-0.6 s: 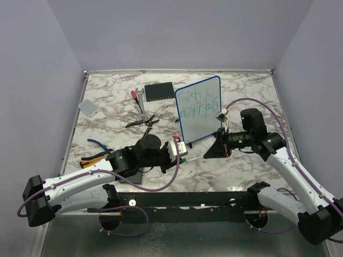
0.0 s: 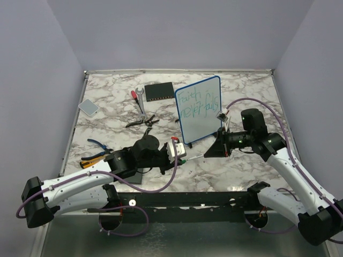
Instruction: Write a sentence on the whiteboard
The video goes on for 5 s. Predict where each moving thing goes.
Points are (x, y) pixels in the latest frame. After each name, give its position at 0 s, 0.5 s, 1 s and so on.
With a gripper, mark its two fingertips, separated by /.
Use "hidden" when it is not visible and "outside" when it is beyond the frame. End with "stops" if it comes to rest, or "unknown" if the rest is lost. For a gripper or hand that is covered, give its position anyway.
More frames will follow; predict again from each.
white marker with green cap: (196, 157) (196, 158) (196, 158) (196, 158) (196, 160) (196, 161) (194, 164) (191, 166) (187, 169) (185, 171) (190, 167)
robot's left gripper: (182, 163)/(182, 163) (182, 163)/(182, 163) (183, 163)/(183, 163) (183, 163)/(183, 164) (184, 165)/(184, 165) (185, 166)/(185, 166) (182, 168)/(182, 168) (179, 171)/(179, 171) (176, 174)/(176, 174) (174, 176)/(174, 176) (175, 148)/(182, 160)
robot's right gripper: (205, 155)/(205, 154) (205, 155)/(205, 154) (204, 155)/(205, 155) (204, 156)/(204, 156) (202, 158)/(202, 157) (197, 160)/(198, 160) (194, 164)/(194, 163) (190, 167)/(190, 167) (186, 171)/(186, 170) (183, 172)/(184, 172) (190, 159)/(191, 158)

